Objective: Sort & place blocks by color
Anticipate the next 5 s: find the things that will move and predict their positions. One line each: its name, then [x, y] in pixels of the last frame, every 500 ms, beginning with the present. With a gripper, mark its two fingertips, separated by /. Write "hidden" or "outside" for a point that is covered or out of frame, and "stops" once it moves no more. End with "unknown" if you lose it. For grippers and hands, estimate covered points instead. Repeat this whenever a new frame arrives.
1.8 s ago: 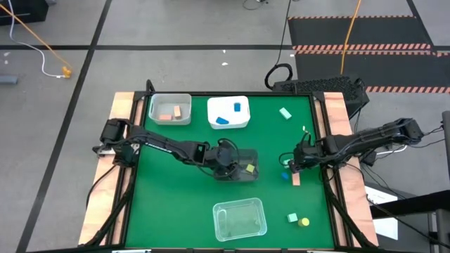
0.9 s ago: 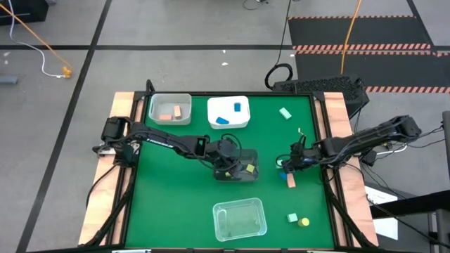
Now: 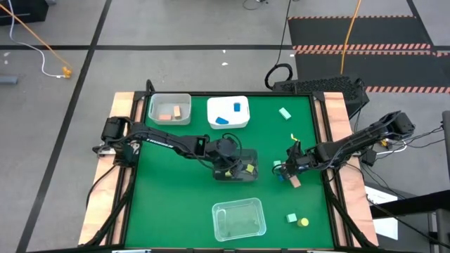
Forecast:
long pink block: [292, 178] [290, 169] [270, 153] [265, 141] [261, 129] [255, 122] [251, 123] [248, 114] [227, 101] hidden [175, 107]
robot's left gripper: [240, 159]/[247, 167] [253, 146]/[259, 154] [260, 143]/[263, 156] [255, 125]/[263, 139] [254, 113]/[264, 127] [255, 118]/[260, 126] [257, 122]/[259, 124] [254, 114]/[256, 116] [229, 98]/[231, 99] [200, 100]/[202, 101] [180, 101]/[182, 102]
robot's right gripper: [291, 168]/[294, 167] [285, 166]/[288, 164] [269, 147]/[270, 146] [269, 122]/[270, 120] [265, 117]/[266, 114] [260, 121]/[261, 118] [258, 124]/[260, 120] [270, 122]/[273, 116] [271, 127]/[273, 121] [277, 108]/[281, 103] [267, 107]/[271, 105]

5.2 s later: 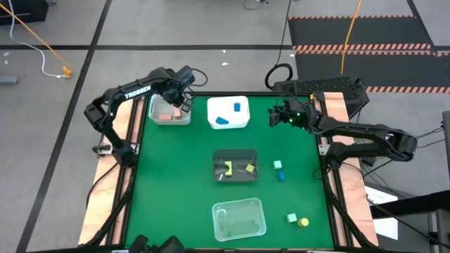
mint rectangular block: hidden hidden [285, 113] [285, 113] [286, 111] [286, 111] [283, 108] [271, 102] [255, 106] [250, 115] [248, 117]
robot's left gripper: [175, 102]/[177, 104] [169, 108]/[173, 110] [171, 106]/[177, 109] [189, 87]/[195, 89] [204, 68]/[210, 72] [205, 69]/[211, 72] [207, 75]/[213, 79] [215, 94]/[220, 101] [232, 108]/[234, 116] [243, 114]/[245, 122] [250, 110]/[252, 119]
robot's right gripper: [268, 108]/[273, 106] [276, 107]/[282, 106] [281, 111]/[287, 110] [281, 110]/[288, 108] [280, 109]/[288, 108] [282, 111]/[289, 109] [285, 109]/[286, 109] [270, 95]/[271, 95] [254, 105]/[255, 105] [249, 113]/[250, 113] [249, 116]/[250, 115]

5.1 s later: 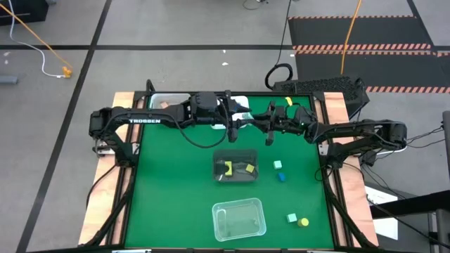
mint rectangular block: [247, 118] [248, 119] [247, 122] [248, 125] [249, 126] [250, 144] [247, 186] [243, 210] [245, 220] [247, 223] [247, 223]
robot's left gripper: [252, 110]/[253, 119] [250, 113]/[251, 122] [251, 112]/[252, 121] [250, 114]/[251, 123] [251, 122]/[251, 124] [251, 137]/[252, 139] [250, 178]/[251, 180] [243, 207]/[245, 209] [244, 212]/[247, 214] [249, 212]/[254, 216] [252, 209]/[257, 212]
robot's right gripper: [249, 118]/[249, 117] [250, 117]/[250, 117] [249, 123]/[249, 122] [249, 122]/[249, 121] [248, 127]/[248, 123] [260, 140]/[262, 134] [277, 162]/[279, 157] [284, 171]/[288, 167] [280, 177]/[285, 172] [278, 176]/[283, 173] [275, 175]/[281, 172]

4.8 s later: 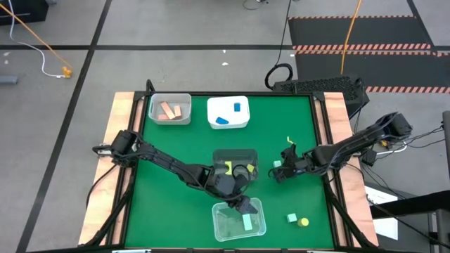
mint cube: [278, 164] [278, 164] [278, 164] [278, 164] hidden hidden hidden hidden [276, 140] [283, 135] [278, 138]
robot's left gripper: [252, 209]/[257, 213] [252, 210]/[257, 213] [251, 210]/[257, 214] [251, 212]/[255, 216] [253, 210]/[256, 215] [254, 208]/[257, 213] [260, 187]/[264, 191] [273, 167]/[274, 171] [275, 151]/[274, 154] [273, 143]/[274, 145] [273, 139]/[274, 139]
robot's right gripper: [276, 174]/[282, 172] [278, 176]/[282, 174] [283, 175]/[283, 175] [282, 175]/[284, 168] [274, 170]/[274, 160] [275, 168]/[276, 161] [264, 168]/[264, 164] [263, 158]/[263, 153] [273, 142]/[273, 138] [279, 137]/[280, 132] [275, 141]/[276, 136]

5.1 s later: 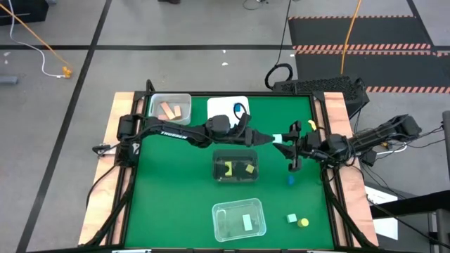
mint cube: [277, 139] [270, 143] [270, 143] [270, 142] [269, 144] [269, 150] [268, 156] [256, 193] [237, 221] hidden hidden
robot's left gripper: [273, 139]/[274, 139] [274, 141]/[275, 140] [275, 145]/[275, 144] [275, 146]/[274, 146] [275, 146]/[274, 146] [275, 146]/[274, 146] [274, 149]/[273, 149] [257, 202]/[259, 203] [229, 230]/[233, 233] [228, 227]/[232, 230] [233, 226]/[240, 231]
robot's right gripper: [274, 142]/[275, 137] [266, 145]/[266, 139] [265, 143]/[267, 137] [266, 142]/[267, 137] [266, 144]/[267, 138] [265, 148]/[265, 139] [259, 163]/[259, 155] [270, 184]/[270, 180] [284, 197]/[285, 194] [274, 188]/[276, 184] [272, 184]/[272, 179]

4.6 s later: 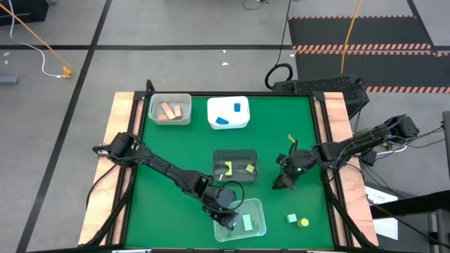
small blue block: hidden hidden [291, 179] [291, 179] hidden hidden hidden [274, 158] [272, 141] [271, 126] [271, 119]
robot's left gripper: [228, 227]/[233, 230] [238, 225]/[244, 230] [247, 214]/[253, 217] [250, 206]/[256, 209] [250, 205]/[256, 208] [247, 205]/[254, 208] [251, 193]/[258, 196] [271, 162]/[272, 162] [269, 143]/[270, 142] [266, 132]/[266, 129] [264, 124]/[265, 121]
robot's right gripper: [272, 187]/[274, 184] [275, 179]/[276, 172] [293, 170]/[300, 166] [289, 172]/[297, 170] [286, 178]/[293, 176] [290, 179]/[292, 178] [281, 173]/[282, 171] [270, 162]/[271, 160] [267, 142]/[267, 140] [269, 125]/[270, 123] [268, 119]/[269, 117]

